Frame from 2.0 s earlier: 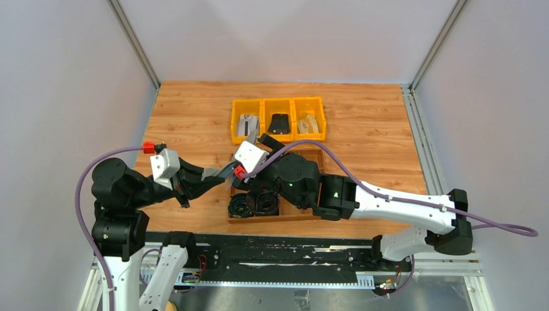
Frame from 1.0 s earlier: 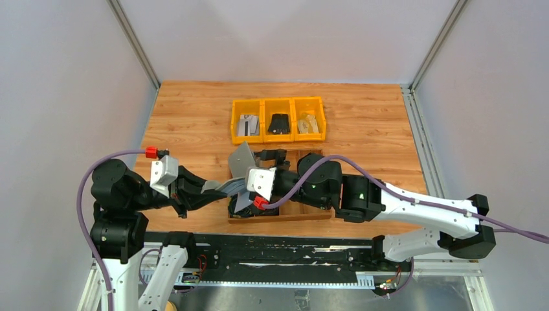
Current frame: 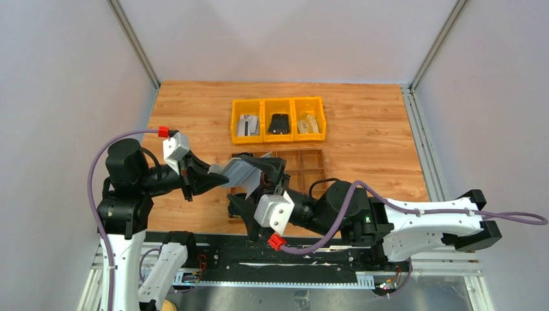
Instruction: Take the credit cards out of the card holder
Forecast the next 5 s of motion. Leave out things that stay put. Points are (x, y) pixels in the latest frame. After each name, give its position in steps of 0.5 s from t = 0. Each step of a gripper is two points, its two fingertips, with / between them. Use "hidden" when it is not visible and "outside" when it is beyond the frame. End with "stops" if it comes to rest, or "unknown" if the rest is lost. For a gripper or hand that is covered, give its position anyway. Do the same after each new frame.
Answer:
grey card holder: (244, 174) (250, 185) (251, 186) (251, 184) (249, 180) (249, 177) (248, 178) (249, 179) (246, 181) stops
grey card with black stripe: hidden (262, 216) (246, 240) stops
robot's left gripper: (229, 177)/(229, 177) (228, 186)/(228, 186) (228, 185)/(228, 185) (228, 183)/(228, 184) (229, 180)/(229, 181) (230, 175)/(230, 175) (230, 166)/(231, 175) (231, 171)/(231, 178) (229, 171)/(229, 172) (225, 166)/(229, 179) (230, 170)/(232, 185)
robot's right gripper: (227, 193)/(240, 156) (267, 184)/(276, 144) (268, 199)/(267, 162) (260, 187)/(260, 155) (248, 179)/(248, 177) (254, 193)/(253, 174) (252, 176)/(252, 175) (253, 178)/(253, 176) (252, 180)/(253, 179) (250, 184)/(250, 183) (250, 187)/(250, 185)

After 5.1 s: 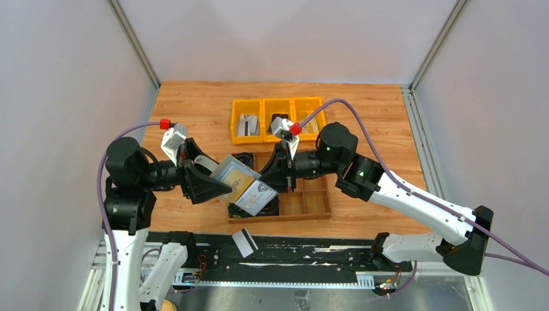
grey card holder: (244, 184) (239, 180) (238, 159) (235, 149) (237, 143) (236, 143) (233, 146) (237, 149) (236, 145) stops
gold card: (237, 183) (232, 178) (231, 156) (228, 148) (230, 144) (230, 144) (227, 144) (236, 148) (238, 148) (241, 149) (254, 148)
silver printed card: (256, 198) (251, 193) (249, 167) (247, 154) (251, 146) (250, 148) (246, 155) (252, 158) hidden hidden hidden
robot's left gripper: (231, 170)/(232, 187) (232, 178)/(232, 180) (228, 158)/(229, 159) (227, 151)/(227, 152) (230, 145)/(231, 146) (231, 147)/(231, 148) (231, 150)/(232, 155) (233, 150)/(233, 151) (233, 149)/(233, 150) (233, 147)/(233, 149) (231, 144)/(231, 145)
robot's right gripper: (249, 187)/(249, 186) (245, 184)/(245, 183) (272, 155)/(281, 137) (264, 146)/(268, 137) (238, 155)/(241, 152) (235, 154)/(236, 152) (234, 154)/(234, 154) (240, 157)/(240, 157) (243, 160)/(243, 158) (239, 152)/(239, 152) (256, 153)/(256, 153)

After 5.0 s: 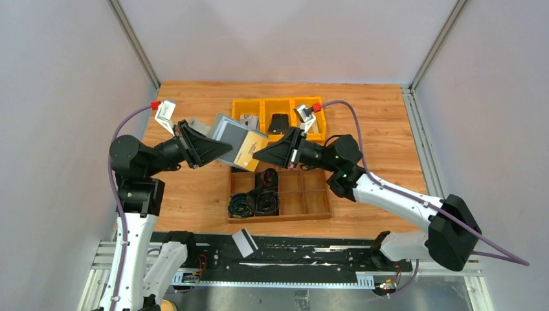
grey card holder: (237, 142) (232, 144) (234, 157) (236, 161) (237, 164) (240, 168) (241, 176) (241, 177) (242, 169) (242, 174) (241, 179)
gold card: (251, 150) (300, 113) (307, 110) (307, 116) (308, 122) (308, 124) hidden hidden (308, 124) hidden hidden
silver printed card: hidden (244, 152) (244, 167) (245, 171) (247, 174) (248, 179) (250, 188) (248, 190) (244, 185) (241, 190) (239, 195)
robot's left gripper: (231, 144)/(231, 145) (228, 145)/(229, 147) (230, 159)/(231, 160) (231, 161)/(232, 163) (233, 164)/(234, 166) (234, 168)/(234, 170) (234, 176)/(234, 177) (232, 170)/(235, 185) (230, 162)/(233, 168) (233, 170)/(233, 171) (233, 176)/(233, 176)
robot's right gripper: (254, 153)/(254, 153) (303, 118)/(303, 118) (312, 110)/(312, 110) (308, 117)/(308, 117) (306, 114)/(315, 114) (267, 131)/(276, 118) (244, 180)/(243, 172) (241, 173)/(241, 172) (250, 164)/(250, 163) (242, 168)/(241, 156) (247, 181)/(247, 176)

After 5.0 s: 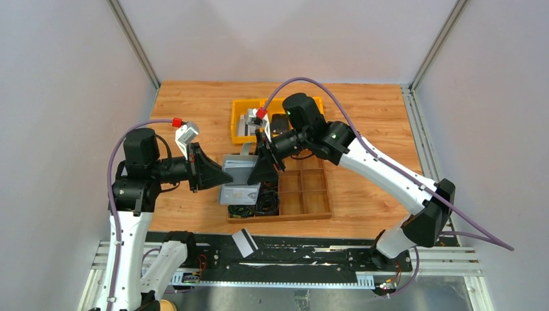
grey card holder: (241, 179) (242, 169) (243, 154) (243, 151) (240, 157) (242, 169) (249, 175) (249, 175) (248, 174) (242, 162) (241, 161)
silver printed card: (239, 195) (236, 183) (231, 165) (230, 162) (226, 164) (228, 174) (236, 176) (235, 174) (234, 172) (230, 162) (232, 162)
robot's left gripper: (233, 176)/(233, 176) (230, 168)/(235, 184) (232, 173)/(233, 177) (232, 170)/(233, 171) (227, 172)/(227, 173) (224, 175)/(231, 186) (233, 183)/(235, 193) (234, 180)/(234, 187) (234, 182)/(234, 183) (229, 167)/(230, 168) (233, 169)/(234, 169)
robot's right gripper: (248, 182)/(247, 174) (247, 165)/(247, 164) (253, 156)/(253, 155) (248, 160)/(251, 149) (245, 160)/(250, 144) (247, 165)/(247, 163) (259, 172)/(259, 171) (259, 177)/(259, 175) (259, 180)/(260, 172) (272, 151)/(278, 147) (241, 171)/(245, 169)

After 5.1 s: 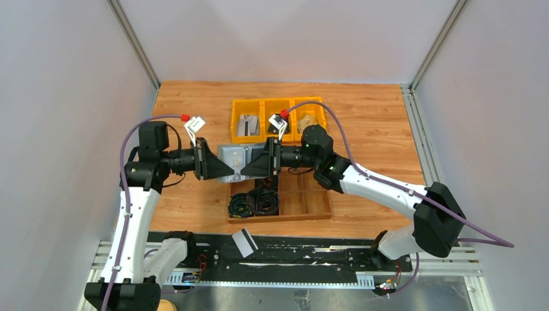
grey card holder: (242, 162) (243, 163) (241, 164) (242, 164) (243, 164) (242, 163) (243, 162) (244, 162) (235, 156) (233, 164) (232, 169)
silver printed card: (232, 163) (233, 163) (234, 163) (237, 163) (241, 163) (241, 163) (241, 163) (249, 167) (272, 139) (262, 119) (246, 119)
robot's left gripper: (234, 170)/(234, 170) (233, 172)/(234, 172) (235, 175)/(237, 178) (236, 175)/(236, 176) (236, 175)/(236, 176) (235, 173)/(236, 174) (235, 172)/(235, 173) (235, 170)/(235, 171) (228, 162)/(229, 163) (226, 172)/(228, 173) (222, 175)/(224, 177)
robot's right gripper: (241, 172)/(243, 170) (241, 171)/(242, 171) (242, 170)/(242, 170) (249, 175)/(249, 175) (245, 168)/(246, 167) (248, 168)/(248, 168) (248, 167)/(248, 167) (255, 171)/(255, 171) (285, 141)/(285, 141) (265, 109)/(265, 109) (250, 115)/(250, 115)

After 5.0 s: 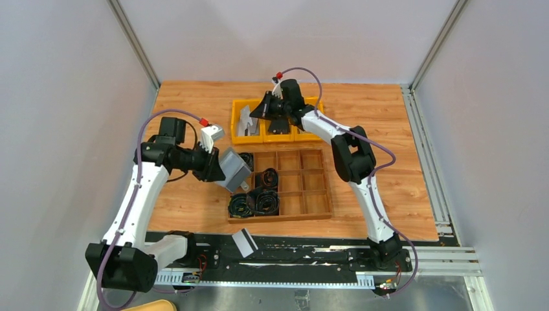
grey card holder: (232, 169) (220, 175) (209, 186) (205, 190) (202, 184) stops
robot's left gripper: (224, 175)/(225, 177) (209, 177)/(211, 179) (193, 181)/(196, 186) (191, 165)/(204, 185) (163, 156)/(187, 165) (161, 149)/(185, 146) (156, 142)/(179, 137) (177, 153)/(199, 150) (192, 149)/(216, 150) stops
robot's right gripper: (251, 115)/(251, 115) (249, 113)/(253, 114) (253, 108)/(266, 108) (308, 138)/(329, 138) (378, 160)/(402, 171) (386, 168)/(408, 180) (376, 158)/(399, 165) (365, 160)/(389, 163) (367, 155)/(391, 158) stops

